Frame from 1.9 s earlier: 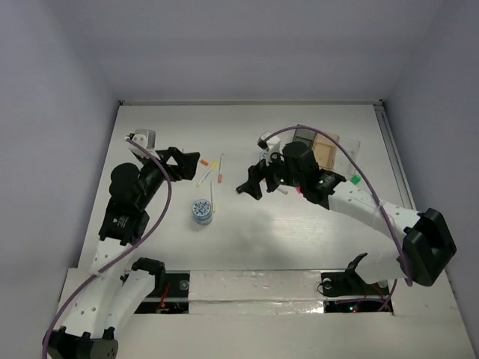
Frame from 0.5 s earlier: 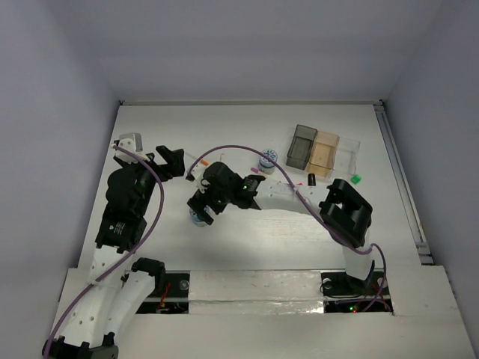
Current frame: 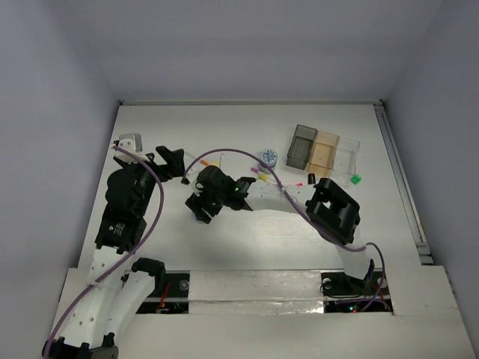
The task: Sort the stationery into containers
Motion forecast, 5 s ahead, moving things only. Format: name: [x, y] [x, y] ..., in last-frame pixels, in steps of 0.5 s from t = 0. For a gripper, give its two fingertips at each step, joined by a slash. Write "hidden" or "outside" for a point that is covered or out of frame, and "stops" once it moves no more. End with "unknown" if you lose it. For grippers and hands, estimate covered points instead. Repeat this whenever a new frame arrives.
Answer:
blue-and-white round tub: [201, 212] [202, 197] [257, 142] [310, 130] [304, 138] stops
robot's left gripper: [154, 152]/[180, 149] [154, 152]/[180, 149] [155, 152]/[182, 149] [159, 152]/[185, 151] [161, 153]/[187, 151] stops
robot's right gripper: [198, 217]/[208, 202] [197, 202]/[209, 187] [241, 141]/[258, 133] [305, 127]/[323, 127] [299, 134]/[316, 134] [296, 133]/[317, 133] [280, 130]/[302, 127] [260, 155]/[281, 149] [257, 157]/[275, 151] [255, 158]/[274, 152] [253, 159]/[271, 153]

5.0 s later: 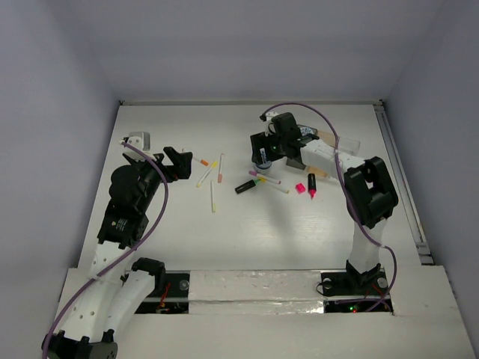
blue-and-white round tub: [263, 161] [263, 161] [270, 148] [286, 134] [302, 146] [301, 150] hidden [300, 151] stops
robot's left gripper: [164, 153]/[190, 152] [164, 153]/[190, 152] [164, 153]/[190, 152] [164, 153]/[190, 152] [165, 153]/[191, 152] [166, 152]/[192, 152] [170, 153]/[195, 153] [171, 152]/[196, 153] [172, 152]/[197, 155] [173, 153]/[198, 155] [185, 169]/[205, 170]
robot's right gripper: [253, 159]/[271, 153] [254, 161]/[271, 155] [256, 157]/[272, 152] [288, 126]/[306, 125] [299, 138]/[316, 138] [295, 142]/[315, 143] [280, 140]/[283, 140] [236, 197]/[253, 191] [235, 185]/[253, 182] [238, 180]/[252, 177] [242, 175]/[250, 174]

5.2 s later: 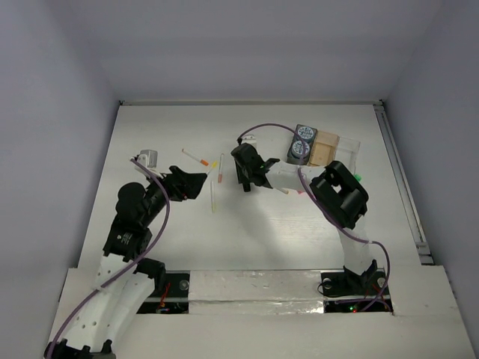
black highlighter with green tip: [245, 181] [248, 179] [245, 177] [245, 177] [242, 179] [242, 182] [244, 191] [243, 200] stops
robot's left gripper: [187, 174]/[205, 174] [211, 194]/[220, 192] [236, 196]/[245, 195] [241, 186]/[250, 186] [243, 186]/[244, 186] [243, 189]/[244, 190] [245, 200]/[245, 200] [243, 208]/[244, 209] stops
robot's right gripper: [242, 175]/[249, 174] [243, 172]/[251, 171] [240, 168]/[247, 167] [238, 171]/[245, 170] [237, 173]/[243, 172] [248, 164]/[264, 164] [361, 161]/[364, 164] [356, 182]/[366, 194] [355, 173]/[363, 182] [356, 176]/[362, 182] [357, 179]/[361, 183]

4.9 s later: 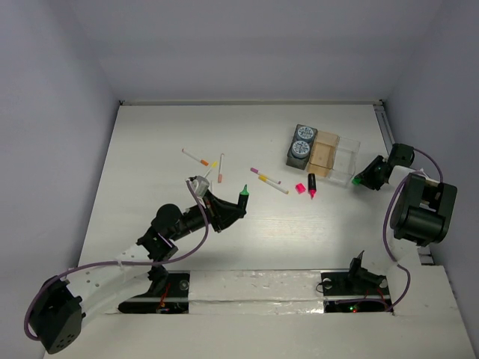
black highlighter with green tip: [242, 201] [241, 201] [239, 200] [236, 197] [232, 193] stops
green highlighter cap: [356, 181] [347, 198] [305, 216] [277, 212] [272, 212] hidden hidden hidden hidden [275, 205] [275, 205]
robot's left gripper: [243, 208]/[243, 209] [242, 209]/[243, 209] [240, 208]/[241, 208] [237, 204]/[238, 205] [233, 200]/[234, 201] stops
robot's right gripper: [357, 178]/[361, 182] [347, 194]/[350, 197] [306, 212]/[309, 214] [271, 212]/[275, 212] [263, 201]/[268, 199] [257, 223]/[264, 222] [265, 214]/[273, 213] [266, 214]/[286, 212] [265, 205]/[284, 204] [259, 195]/[281, 193] [266, 199]/[286, 200]

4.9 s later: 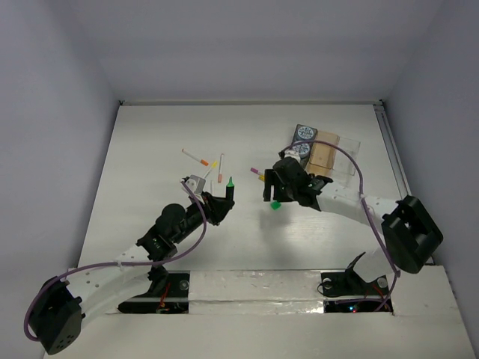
black highlighter with green tip: [230, 192] [230, 192] [230, 192] [230, 192] [230, 192] [231, 193] [235, 192] [239, 185] [237, 183] [235, 182] [233, 180]
green highlighter cap: [275, 205] [275, 205] [272, 203] [272, 202] [272, 202] [270, 195] hidden hidden hidden hidden hidden
robot's left gripper: [230, 200]/[231, 200] [230, 200]/[231, 200] [230, 200]/[231, 200] [230, 200]/[231, 200] [230, 200]/[231, 200] [231, 200]/[232, 201] [235, 204]/[236, 204] [238, 192]/[240, 192] [237, 189]/[237, 189] [236, 187]/[237, 188] [234, 186]/[235, 186]
robot's right gripper: [265, 193]/[284, 193] [263, 208]/[282, 208] [258, 200]/[276, 200] [265, 198]/[279, 196] [269, 198]/[278, 196] [270, 197]/[277, 196] [254, 159]/[261, 159] [234, 154]/[240, 153] [233, 154]/[240, 153] [231, 156]/[238, 156] [230, 160]/[237, 160]

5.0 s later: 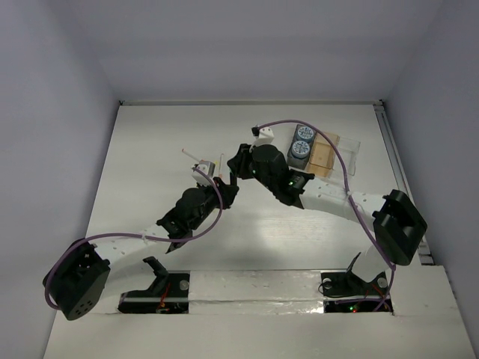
black highlighter with green tip: [233, 180] [233, 180] [234, 180] [235, 180] [236, 180] [236, 176] [235, 170] [235, 164] [230, 154] [243, 187] [248, 197]
green highlighter cap: hidden hidden [234, 168] [237, 168] [238, 168] [238, 165] [237, 159] [236, 152] [227, 141] [243, 172] [250, 182]
robot's left gripper: [234, 186]/[235, 186] [233, 187]/[234, 187] [233, 184]/[234, 185] [235, 183]/[236, 184] [235, 183]/[236, 183] [233, 185]/[234, 186] [233, 188]/[235, 188] [235, 173]/[237, 173] [230, 158]/[231, 158] [245, 193]/[246, 193] [252, 208]/[252, 209]
robot's right gripper: [230, 160]/[237, 160] [230, 163]/[236, 163] [229, 162]/[235, 161] [234, 164]/[240, 163] [235, 165]/[240, 166] [233, 172]/[239, 172] [235, 180]/[240, 179] [238, 196]/[245, 196] [247, 222]/[262, 217] [261, 195]/[275, 175] [247, 192]/[254, 171]

